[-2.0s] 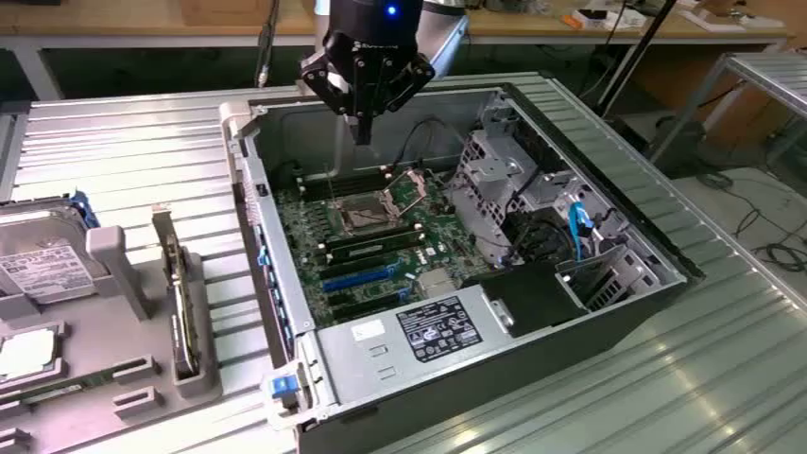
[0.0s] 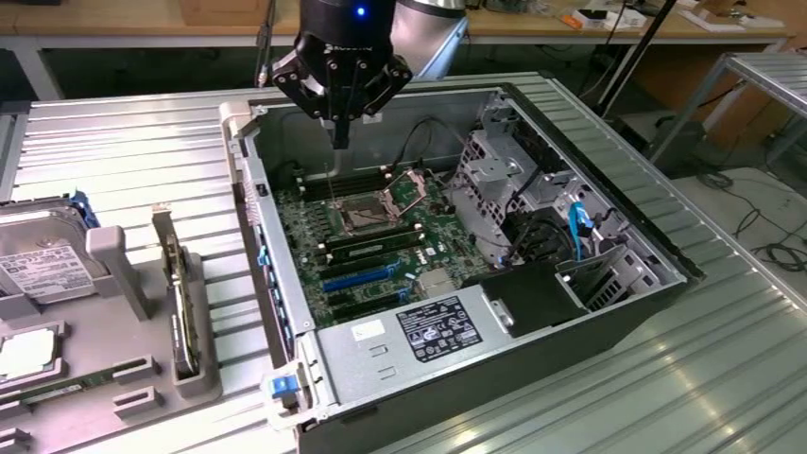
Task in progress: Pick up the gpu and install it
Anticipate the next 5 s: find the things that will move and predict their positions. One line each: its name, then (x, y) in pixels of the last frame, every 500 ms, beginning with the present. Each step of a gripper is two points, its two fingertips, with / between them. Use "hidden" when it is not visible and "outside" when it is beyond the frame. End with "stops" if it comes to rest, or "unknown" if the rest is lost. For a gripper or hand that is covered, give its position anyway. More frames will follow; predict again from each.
gripper: (339, 142)/(339, 142) (335, 143)/(335, 143) (332, 143)/(331, 143) (328, 144)/(328, 144) (325, 145)/(325, 145) (321, 145)/(320, 145) (317, 146)/(317, 146) (314, 147)/(313, 147) (311, 147)/(310, 147) (307, 148)/(307, 148) (303, 149)/(303, 149)

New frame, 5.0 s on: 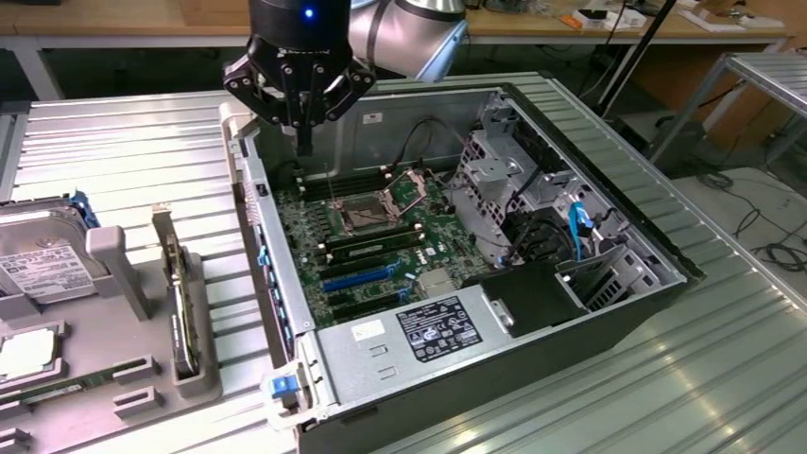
gripper: (303, 149)/(303, 149) (300, 149)/(299, 149) (297, 150)/(296, 150) (292, 151)/(292, 151) (289, 151)/(288, 152) (285, 152)/(284, 152) (280, 153)/(280, 153) (276, 154)/(275, 154) (271, 155)/(270, 155) (265, 156)/(265, 156) (259, 156)/(259, 157)

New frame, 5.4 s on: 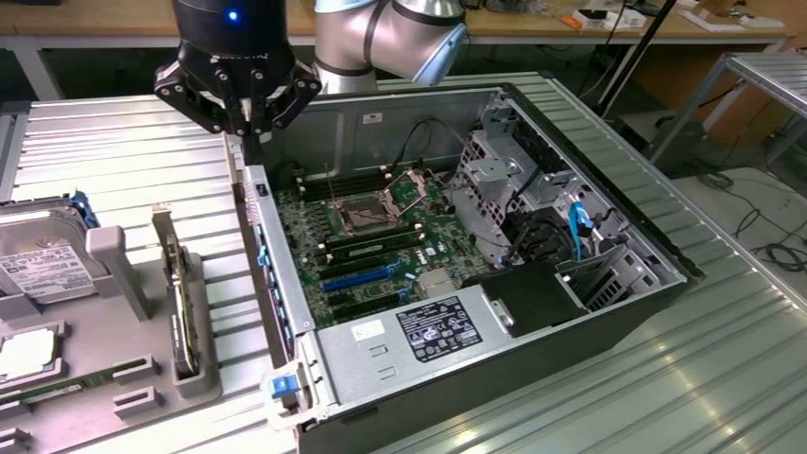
gripper: (254, 157)/(253, 157) (247, 159)/(246, 159) (240, 160)/(239, 160) (234, 161)/(234, 162) (228, 163)/(227, 163) (220, 166)/(220, 166) (213, 169)/(213, 169) (206, 171)/(206, 171) (200, 174)/(199, 174) (191, 177)/(190, 177) (184, 180)/(183, 180)

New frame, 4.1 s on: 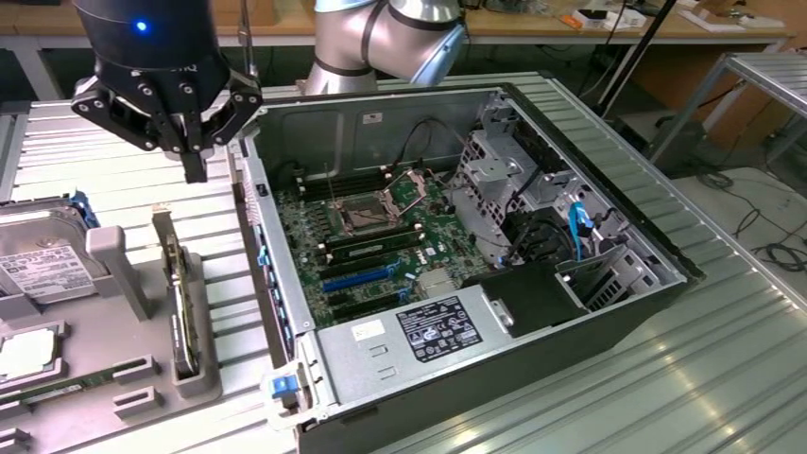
gripper: (198, 174)/(197, 174) (189, 178)/(189, 178) (183, 181)/(182, 181) (171, 186)/(171, 186) (163, 192)/(162, 192) (159, 196)/(158, 196) (159, 197)/(158, 197) (159, 197)/(158, 197) (159, 197)/(158, 197) (160, 200)/(159, 200) (161, 204)/(161, 204)

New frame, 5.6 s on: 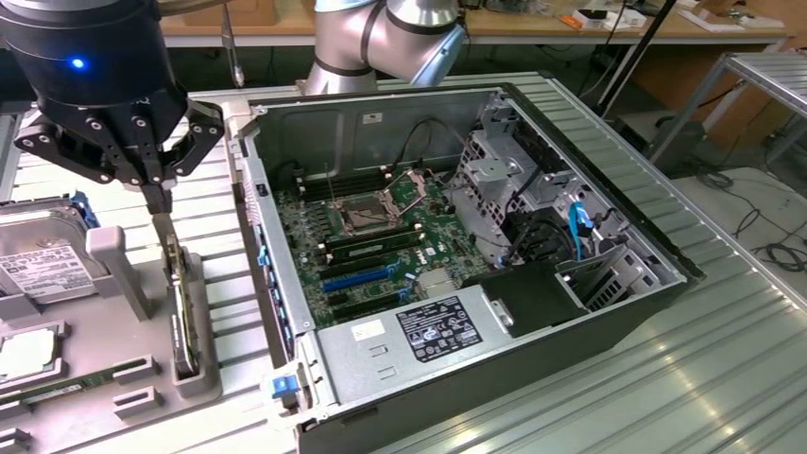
gripper: (162, 204)/(161, 205) (163, 207)/(162, 207) (165, 213)/(164, 213) (167, 218)/(166, 218) (169, 223)/(168, 223) (170, 227)/(170, 227) (172, 231)/(171, 231) (174, 237)/(173, 237) (176, 242)/(175, 242) (178, 247)/(177, 247) (179, 252)/(179, 252)

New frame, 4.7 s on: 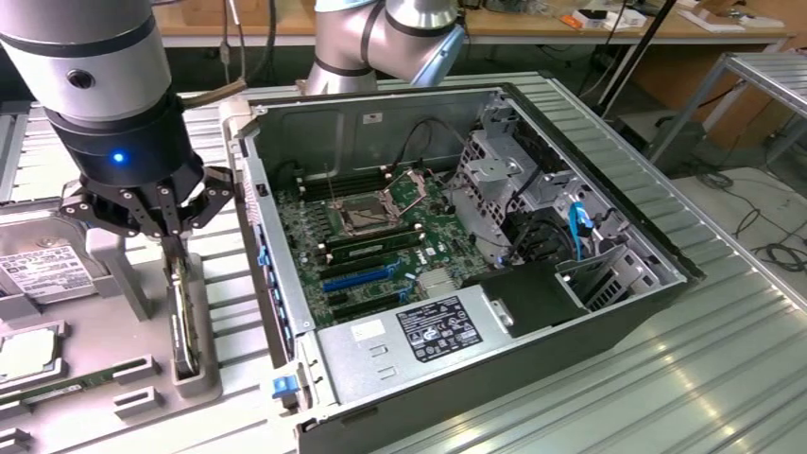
gripper: (178, 249)/(178, 249) (180, 253)/(179, 253) (182, 262)/(181, 262) (184, 271)/(183, 271) (186, 280)/(185, 280) (186, 281)/(185, 281) (201, 278)/(170, 284) (210, 276)/(160, 284) stops

